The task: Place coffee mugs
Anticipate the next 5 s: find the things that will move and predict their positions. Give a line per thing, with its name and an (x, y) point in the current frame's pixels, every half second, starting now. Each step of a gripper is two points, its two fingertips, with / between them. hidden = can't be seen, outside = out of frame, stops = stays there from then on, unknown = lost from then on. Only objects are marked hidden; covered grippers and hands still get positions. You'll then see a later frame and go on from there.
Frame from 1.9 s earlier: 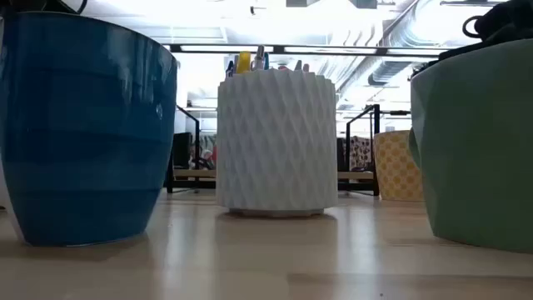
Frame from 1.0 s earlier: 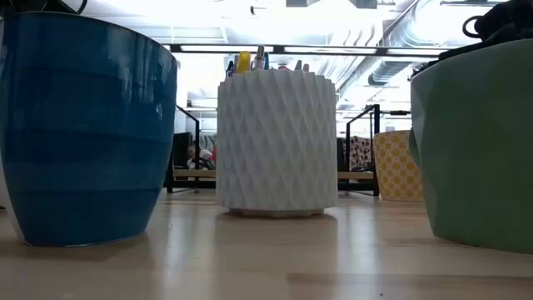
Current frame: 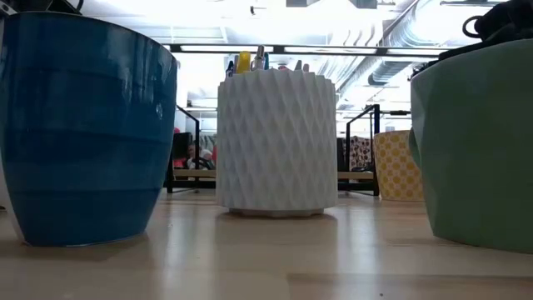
yellow patterned mug: (403, 166) (403, 166) (403, 166) (403, 166) (403, 166) (403, 166) (403, 166) (401, 166) (392, 165) (382, 165) (358, 143)
robot's left gripper: (117, 28)/(113, 24) (117, 28)/(113, 25) (117, 30)/(113, 26) (131, 41)/(128, 37) (139, 51)/(138, 48) (140, 54)/(139, 51) stops
robot's right gripper: (438, 60)/(430, 67) (438, 60)/(430, 67) (429, 63)/(423, 69) (419, 3)/(417, 7) (388, 57)/(387, 58) (401, 107)/(403, 108) (387, 128)/(386, 128) (386, 150)/(385, 150) (381, 153)/(381, 152) (375, 153)/(375, 152) (367, 135)/(367, 135)

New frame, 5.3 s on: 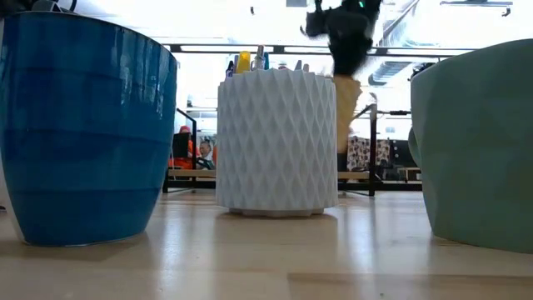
yellow patterned mug: (334, 114) (303, 91) hidden (321, 148) (329, 150) (331, 149) stops
robot's right gripper: (330, 90)/(330, 90) (307, 72)/(307, 72) (314, 126)/(314, 126) (329, 132)/(329, 132) (334, 133)/(334, 133) (337, 134)/(337, 134) (332, 118)/(332, 118) (337, 129)/(337, 129) stops

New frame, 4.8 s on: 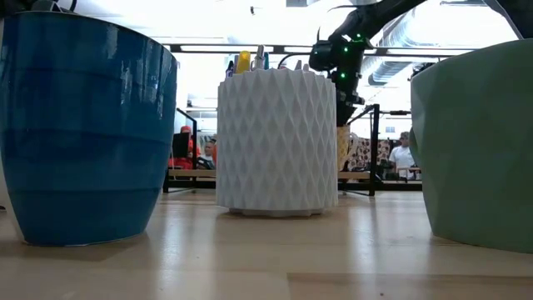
robot's left gripper: (138, 56)/(137, 53) (138, 56)/(137, 53) (138, 55)/(137, 52) (138, 55)/(137, 52) (138, 55)/(137, 52) (134, 23)/(132, 19) (125, 24)/(124, 21) (123, 86)/(122, 85) (114, 112)/(112, 108) (106, 120)/(104, 116) (122, 110)/(121, 106)
robot's right gripper: (337, 131)/(337, 131) (337, 131)/(338, 131) (332, 130)/(336, 129) (325, 118)/(329, 117) (321, 88)/(322, 94) (366, 50)/(363, 59) (378, 73)/(376, 80) (405, 100)/(403, 107) stops

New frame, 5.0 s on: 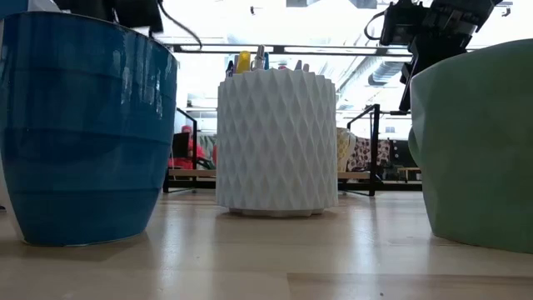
black mug: hidden hidden hidden hidden hidden hidden (184, 46) (204, 91) (218, 129) (209, 140) (206, 147)
robot's left gripper: (122, 110)/(121, 106) (131, 96)/(128, 90) (125, 113)/(122, 109) (120, 134)/(118, 132) (113, 137)/(113, 136) (111, 101)/(111, 101) (194, 16)/(194, 16) (226, 77)/(226, 77) (218, 112)/(218, 112) (211, 118)/(211, 118) (212, 128)/(212, 128)

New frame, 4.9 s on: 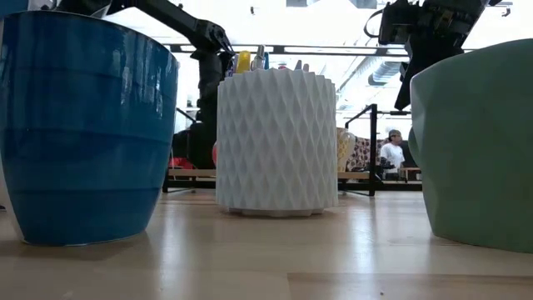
robot's left gripper: (212, 127)/(212, 127) (209, 130)/(210, 129) (210, 130)/(212, 128) (210, 96)/(213, 94) (220, 15)/(220, 5) (121, 14)/outside (100, 35)/(94, 23) (87, 59)/(79, 50) stops
robot's right gripper: (400, 101)/(398, 107) (400, 101)/(398, 107) (400, 101)/(398, 107) (400, 101)/(398, 107) (410, 103)/(407, 109) (419, 110)/(413, 114) (331, 77)/(329, 80) (278, 117)/(278, 120) (272, 144)/(271, 145) (269, 154)/(269, 154) (249, 90)/(249, 90)

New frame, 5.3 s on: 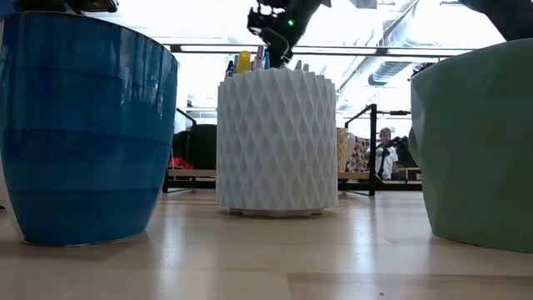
robot's left gripper: (89, 63)/(80, 55) (94, 63)/(86, 55) (96, 61)/(88, 54) (96, 61)/(88, 54) (96, 61)/(88, 54) (96, 61)/(88, 54) (96, 61)/(88, 54) (95, 61)/(87, 53) (75, 77)/(62, 69) (85, 106)/(73, 100) (75, 142)/(64, 140)
robot's right gripper: (257, 83)/(257, 83) (282, 111)/(282, 111) (292, 137)/(292, 137) (297, 138)/(297, 138) (295, 138)/(296, 138) (290, 130)/(293, 130) (308, 86)/(310, 91) (308, 37)/(304, 47) (375, 77)/(371, 82) (412, 63)/(409, 68) (410, 61)/(408, 65)

